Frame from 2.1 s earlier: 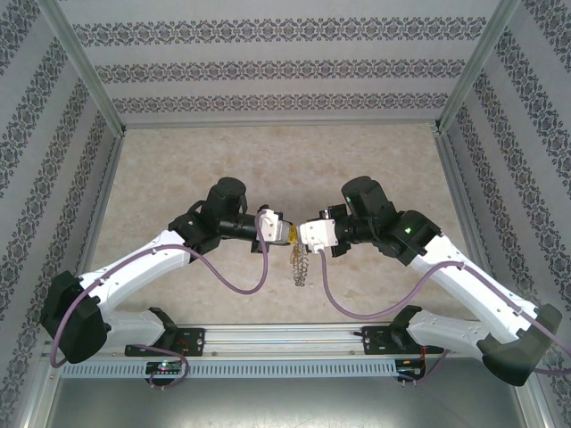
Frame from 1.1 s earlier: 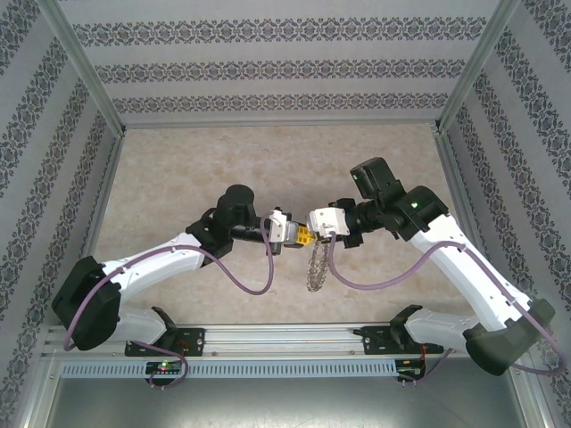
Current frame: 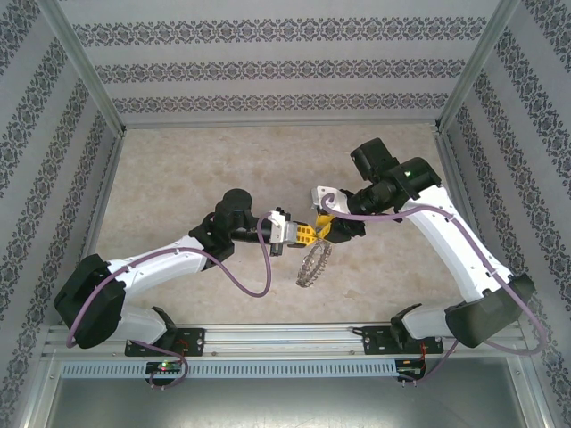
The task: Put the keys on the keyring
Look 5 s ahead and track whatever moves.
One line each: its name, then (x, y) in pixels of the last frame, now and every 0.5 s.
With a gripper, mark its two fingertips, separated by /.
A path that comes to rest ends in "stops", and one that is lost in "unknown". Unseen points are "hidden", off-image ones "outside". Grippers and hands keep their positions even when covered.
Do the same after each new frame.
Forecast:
large metal keyring with small rings: (314, 262) (316, 265) (318, 267) (319, 267) (318, 266) (318, 261) (319, 257) (318, 256) (312, 251) (307, 235) (309, 235)
key with blue tag: hidden hidden (326, 237) (326, 238) (325, 239) (327, 244) (328, 247) (328, 245) (326, 237) (319, 226) (312, 225)
key with yellow tag: hidden hidden hidden hidden hidden hidden hidden (332, 259) (324, 254) (325, 240) (321, 248)
robot's left gripper: (318, 238)/(318, 238) (319, 239)/(319, 239) (322, 243)/(322, 243) (323, 245)/(323, 245) (323, 248)/(323, 248) (325, 238)/(325, 241) (327, 237)/(327, 237) (325, 233)/(325, 233) (307, 222)/(308, 231) (297, 222)/(304, 244) (301, 211)/(308, 233)
robot's right gripper: (319, 237)/(318, 227) (323, 239)/(320, 225) (326, 245)/(322, 230) (330, 248)/(327, 234) (328, 242)/(325, 233) (327, 238)/(326, 236) (325, 238)/(325, 237) (327, 237)/(327, 237) (325, 230)/(325, 229) (317, 220)/(317, 219) (311, 215)/(311, 214)

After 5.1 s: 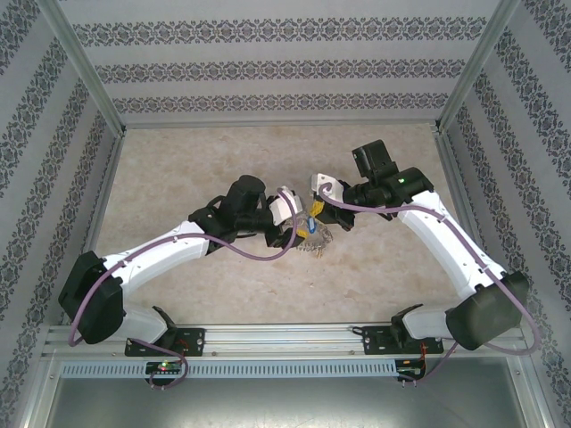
large metal keyring with small rings: (310, 235) (306, 233) (301, 231) (298, 226) (299, 227) (303, 233) (304, 233) (303, 230) (307, 225) (311, 220) (310, 218)
key with yellow tag: (319, 251) (320, 242) (314, 242) hidden hidden (325, 242) (325, 239) hidden hidden hidden (327, 228)
robot's left gripper: (300, 213)/(307, 234) (302, 224)/(303, 232) (300, 231)/(300, 233) (297, 227)/(297, 229) (298, 228)/(298, 230) (302, 233)/(301, 236) (304, 233)/(304, 235) (306, 228)/(306, 230) (305, 224)/(305, 226) (308, 220)/(308, 223) (310, 219)/(310, 222)
robot's right gripper: (311, 215)/(311, 214) (312, 218)/(312, 218) (312, 220)/(312, 219) (312, 222)/(312, 221) (312, 221)/(312, 219) (309, 225)/(309, 222) (311, 228)/(310, 221) (320, 222)/(320, 212) (320, 195)/(327, 188) (324, 181)/(328, 188) (311, 204)/(316, 211)

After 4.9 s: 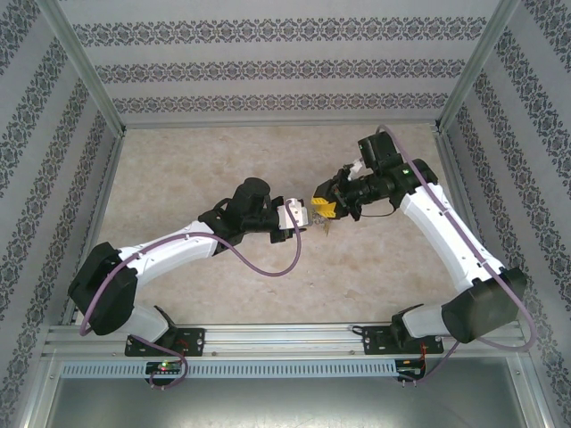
robot's right gripper: (312, 203)/(317, 210) (313, 210)/(318, 217) (309, 215)/(313, 219) (314, 216)/(318, 220) (307, 220)/(313, 225) (310, 218)/(317, 223) (308, 216)/(314, 221) (310, 221)/(316, 226) (318, 224)/(321, 226) (319, 219)/(324, 223) (318, 216)/(325, 221)

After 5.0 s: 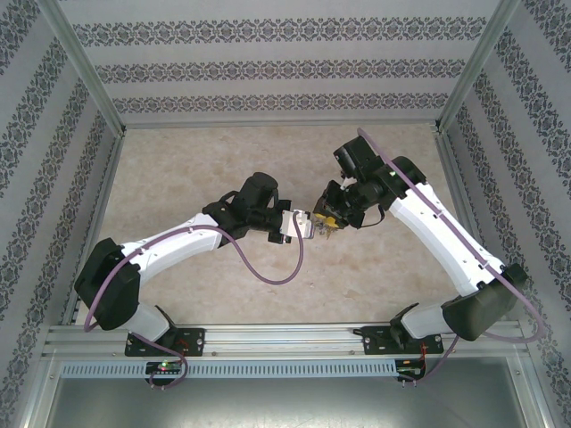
large metal keyring with small rings: (316, 225) (317, 225) (319, 225) (318, 223) (312, 224) (313, 216) (302, 217) (308, 214) (307, 219) (306, 224) (305, 227)
key with blue tag: hidden hidden hidden hidden hidden hidden (310, 193) (304, 197) (304, 200) (304, 203) (304, 205)
key with yellow tag: (328, 232) (327, 234) (327, 234) (327, 232) (328, 235) hidden (304, 230) hidden hidden hidden (310, 226)
robot's left gripper: (311, 226)/(310, 228) (311, 226)/(310, 228) (311, 225)/(311, 227) (311, 224)/(311, 226) (312, 214)/(312, 218) (303, 207)/(305, 227) (291, 191)/(296, 211) (297, 183)/(300, 199) (302, 192)/(303, 203) (306, 195)/(306, 206) (304, 202)/(304, 202)
robot's right gripper: (318, 216)/(325, 221) (316, 216)/(322, 219) (316, 218)/(321, 220) (321, 218)/(322, 218) (321, 204)/(321, 204) (324, 181)/(325, 181) (313, 186)/(314, 185) (310, 193)/(310, 192) (310, 196)/(310, 195) stops

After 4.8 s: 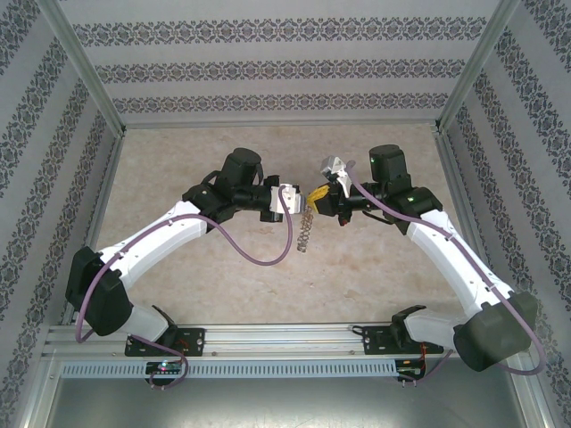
large metal keyring with small rings: (306, 227) (303, 227) (302, 223) (300, 224) (292, 225) (291, 225) (287, 223) (292, 231) (294, 235) (294, 238) (290, 240)
key with blue tag: (303, 205) (304, 205) (302, 201) (297, 200) (292, 202) hidden hidden hidden hidden hidden hidden
key with yellow tag: (310, 226) (310, 226) (307, 230) (309, 232) hidden (302, 226) (305, 211) hidden hidden hidden hidden
robot's left gripper: (305, 203)/(305, 203) (304, 202)/(304, 202) (305, 193)/(306, 203) (291, 186)/(293, 198) (290, 188)/(291, 201) (292, 194)/(292, 202) (290, 199)/(290, 199) (287, 213)/(287, 213) (289, 215)/(289, 215) (293, 215)/(293, 215) (295, 214)/(295, 214)
robot's right gripper: (307, 202)/(308, 201) (308, 193)/(308, 193) (307, 186)/(307, 185) (304, 188)/(304, 187) (297, 194)/(297, 193) (292, 193)/(292, 192) (293, 197)/(293, 196) (301, 220)/(303, 208) (298, 222)/(299, 211) (299, 216)/(299, 215) (301, 214)/(301, 213)

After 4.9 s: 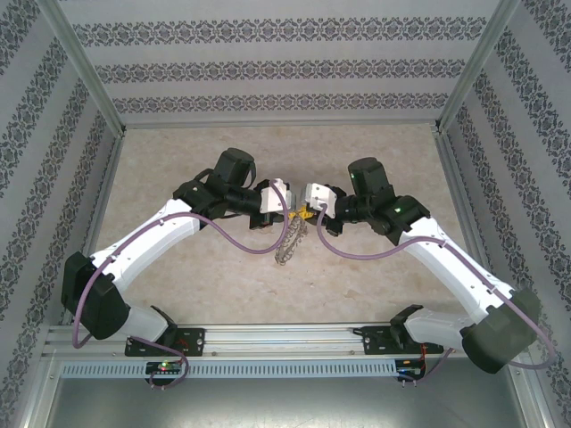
large metal keyring with small rings: (291, 240) (288, 238) (292, 239) (292, 235) (290, 235) (285, 232) (282, 227) (280, 227) (277, 227) (279, 230) (275, 221)
key with yellow tag: hidden (299, 237) (303, 246) (303, 241) (297, 240) (291, 224) (286, 221) hidden hidden hidden hidden
robot's left gripper: (294, 214)/(294, 214) (295, 212)/(295, 213) (294, 216)/(294, 217) (291, 206)/(291, 221) (293, 202)/(294, 213) (288, 206)/(288, 206) (283, 204)/(284, 204) (265, 195)/(269, 208) (261, 192)/(265, 209) (268, 193)/(271, 209) (265, 200)/(267, 216)
robot's right gripper: (300, 214)/(300, 213) (301, 213)/(301, 212) (300, 211)/(300, 210) (298, 206)/(298, 205) (293, 206)/(293, 205) (292, 201)/(292, 200) (281, 194)/(282, 193) (274, 193)/(274, 193) (276, 198)/(276, 197) (274, 203)/(275, 202) (274, 198)/(274, 197)

